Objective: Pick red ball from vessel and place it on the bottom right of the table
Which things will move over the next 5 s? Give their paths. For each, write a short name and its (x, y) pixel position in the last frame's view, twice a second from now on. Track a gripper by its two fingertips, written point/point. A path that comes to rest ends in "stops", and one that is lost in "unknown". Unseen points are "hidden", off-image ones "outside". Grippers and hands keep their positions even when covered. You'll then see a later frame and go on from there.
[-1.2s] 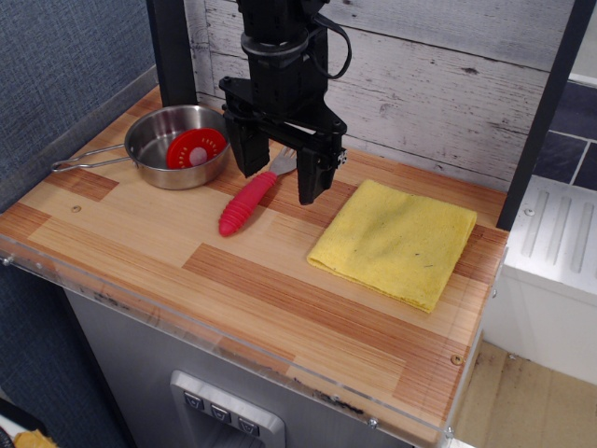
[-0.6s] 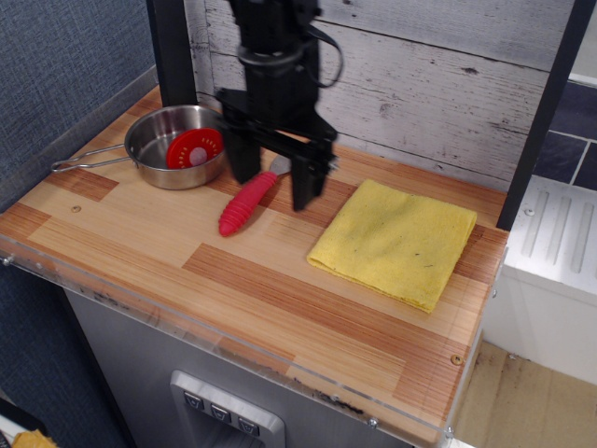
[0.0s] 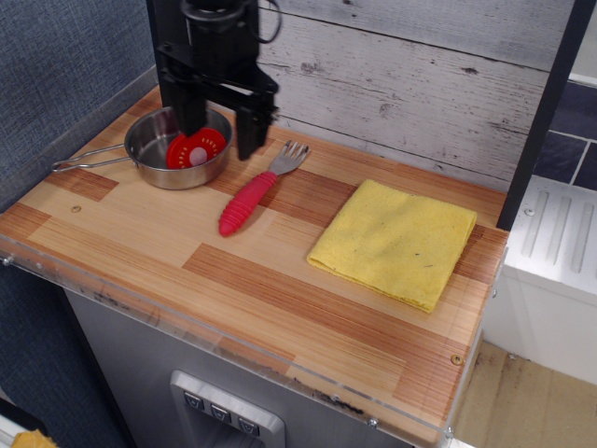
red toy tomato half: (197, 152) (197, 152) (191, 155) (184, 155) (201, 161) (266, 199) (344, 281) (340, 305) (337, 321) stops
small steel pan: (174, 147) (174, 147) (174, 152) (176, 159) (178, 163) stops
black robot gripper: (190, 134)/(245, 159) (147, 127)/(200, 147) (149, 150)/(200, 164) (155, 159)/(200, 171) (176, 164)/(219, 177) (240, 201)/(289, 217) (317, 279)/(367, 300) (312, 302)/(363, 327) (301, 311)/(358, 340) (281, 277)/(351, 308) (261, 156)/(335, 178)

